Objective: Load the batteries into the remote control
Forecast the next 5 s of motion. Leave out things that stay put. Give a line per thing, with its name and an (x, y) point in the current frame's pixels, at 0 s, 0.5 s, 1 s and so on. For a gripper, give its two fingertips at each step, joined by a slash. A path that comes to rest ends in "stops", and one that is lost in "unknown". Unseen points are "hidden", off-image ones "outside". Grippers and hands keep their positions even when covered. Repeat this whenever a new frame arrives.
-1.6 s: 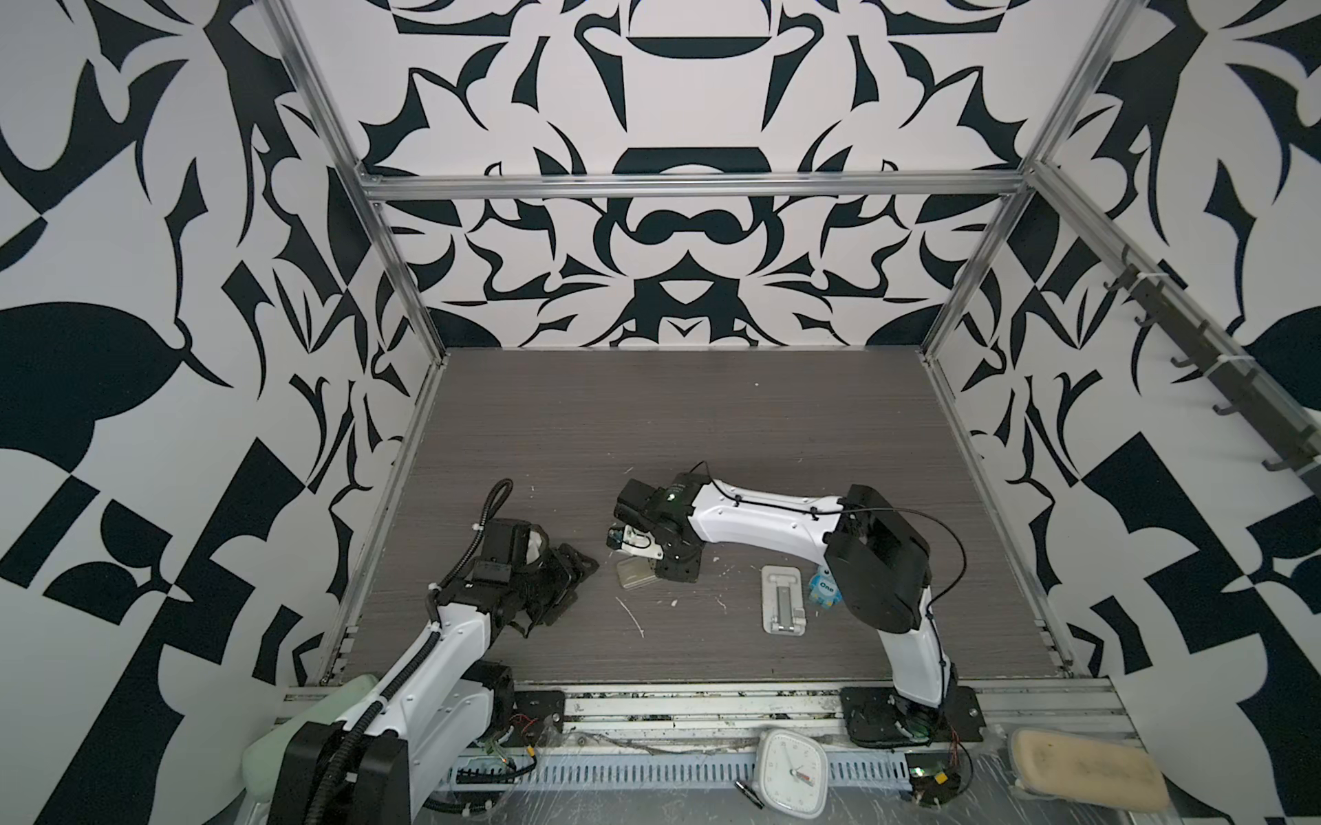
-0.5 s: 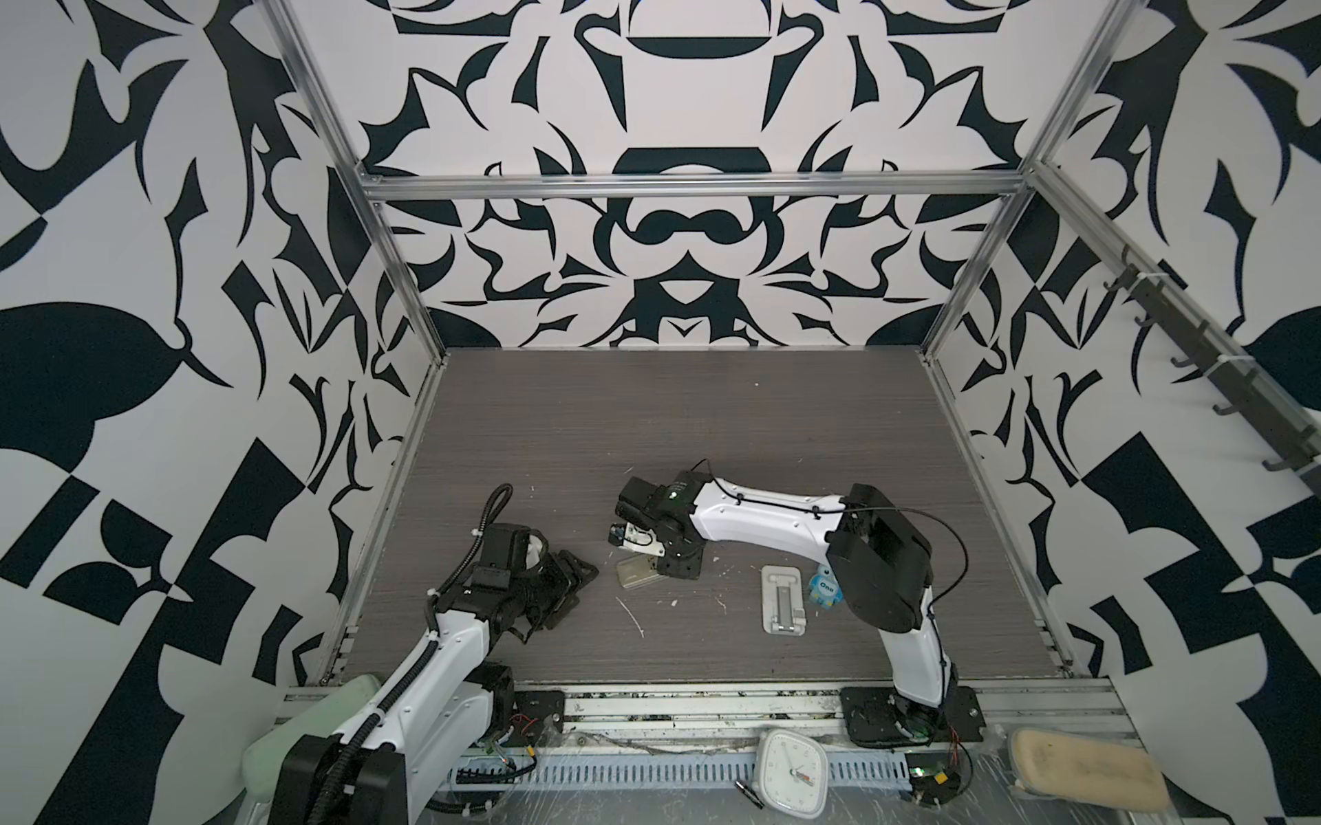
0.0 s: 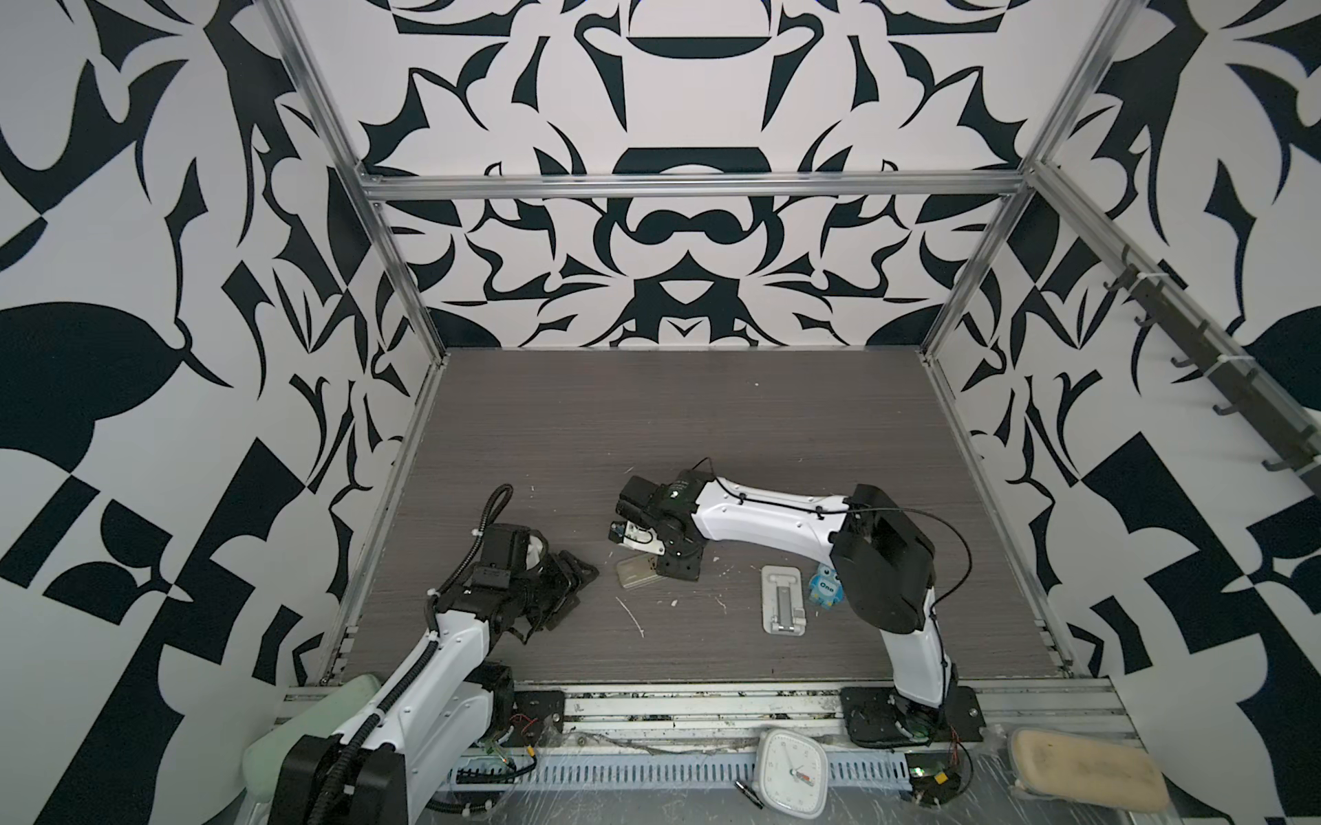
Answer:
robot's left gripper: (578, 599)/(597, 572) (578, 601)/(596, 575) (583, 587)/(600, 565) (595, 585)/(612, 566) stops

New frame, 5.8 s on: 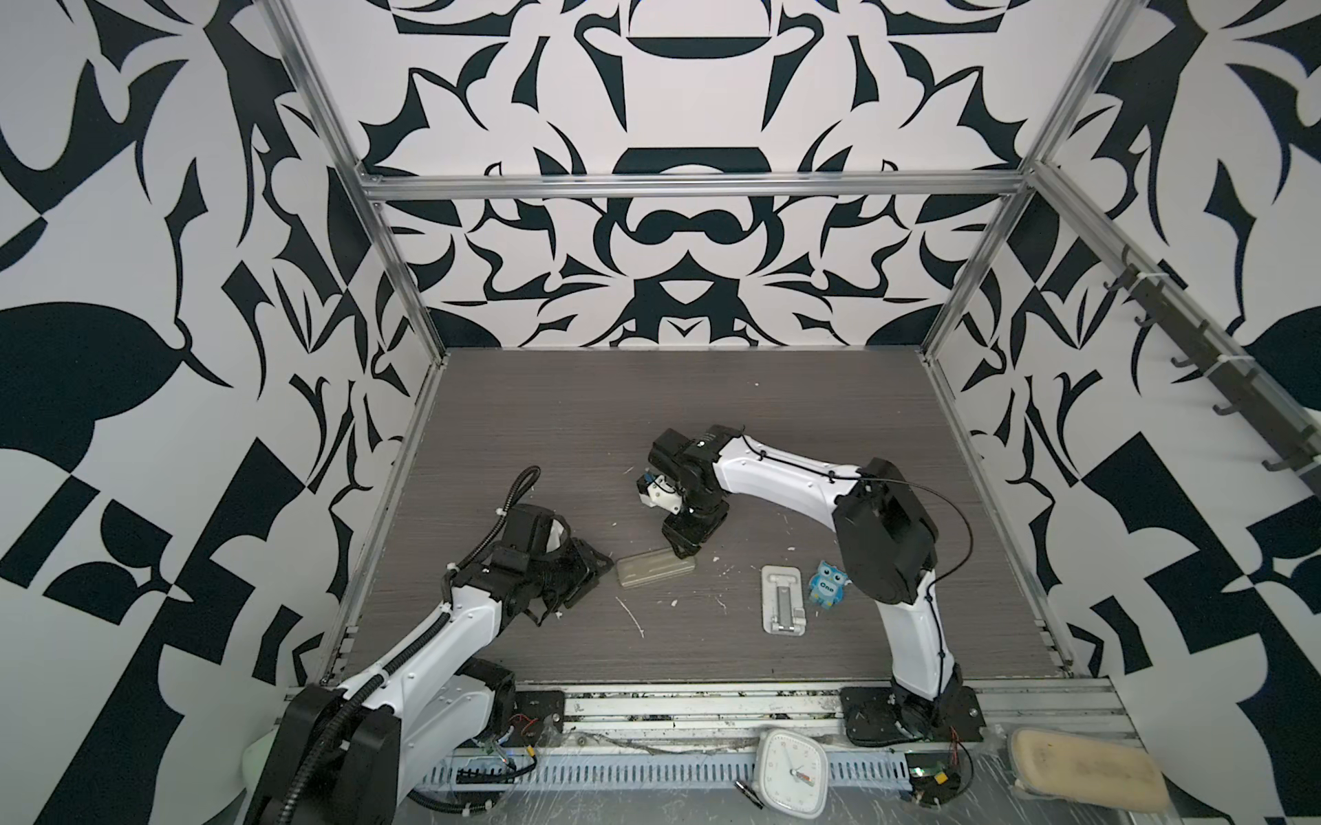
white remote control: (654, 565) (654, 565) (654, 565) (656, 565) (658, 565) (661, 546) (656, 491) (656, 444) (654, 419) stops
robot's left gripper: (598, 579)/(612, 563) (600, 580)/(618, 558) (595, 594)/(616, 566) (594, 591)/(614, 562) (594, 575)/(614, 548) (596, 531)/(617, 512) (607, 470)/(631, 454) (616, 444)/(638, 432) (637, 419)/(654, 408) (658, 412)/(669, 405) (656, 408)/(666, 403)
robot's right gripper: (680, 555)/(696, 536) (663, 572)/(673, 537) (665, 580)/(671, 543) (666, 582)/(670, 544) (668, 581)/(671, 555) (672, 554)/(682, 533) (659, 506)/(667, 494) (658, 462)/(662, 454) (654, 437)/(654, 431) stops

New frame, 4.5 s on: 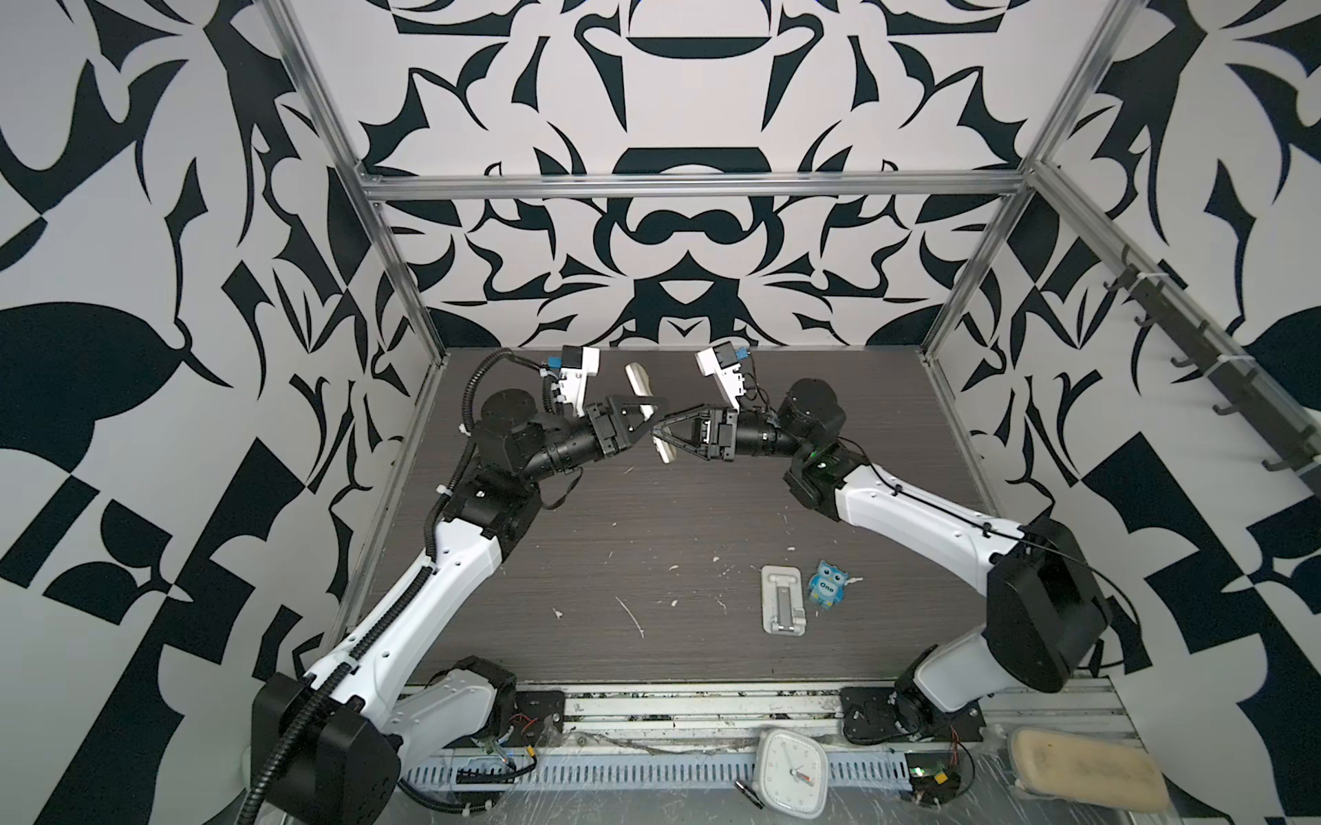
white remote control: (650, 412) (650, 414) (624, 425) (645, 462) (664, 491) (669, 508) stops
robot's left gripper: (658, 412)/(669, 405) (656, 408)/(666, 403) (619, 422)/(639, 412) (642, 452)/(668, 444) (660, 492)/(685, 489) (658, 509)/(682, 506) (658, 512)/(686, 508) (650, 501)/(700, 493) (555, 496)/(612, 482) (460, 525)/(518, 501) (460, 518)/(517, 501)
robot's right gripper: (651, 429)/(650, 426) (651, 429)/(650, 426) (686, 450)/(707, 431) (720, 462)/(763, 441) (732, 472)/(777, 451) (733, 476)/(778, 455) (733, 476)/(779, 455) (737, 463)/(785, 443) (811, 454)/(868, 455) (857, 482)/(914, 490) (851, 477)/(906, 482)

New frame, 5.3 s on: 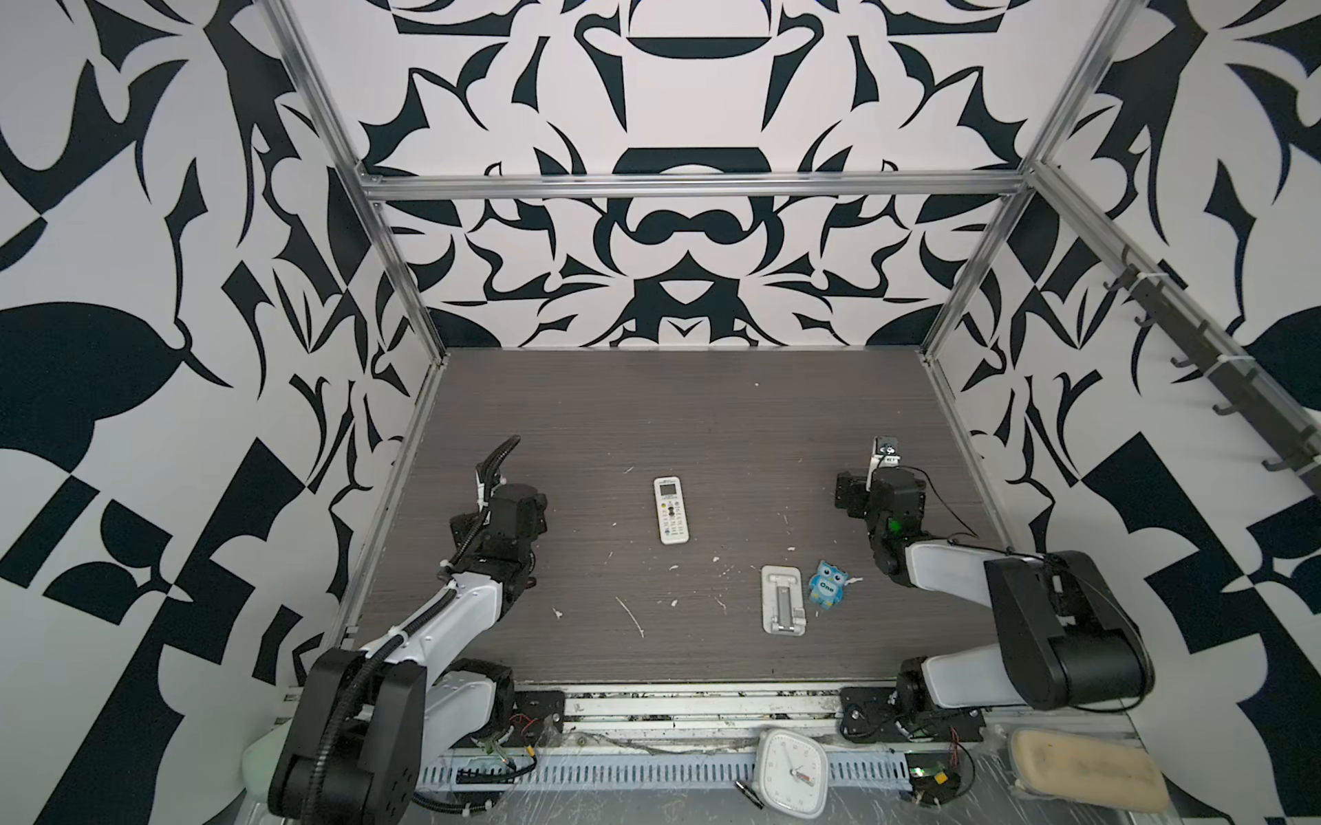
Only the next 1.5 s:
robot's left gripper: (465, 515)/(519, 499) (464, 487)/(516, 470) (462, 479)/(513, 464) (461, 472)/(513, 457)

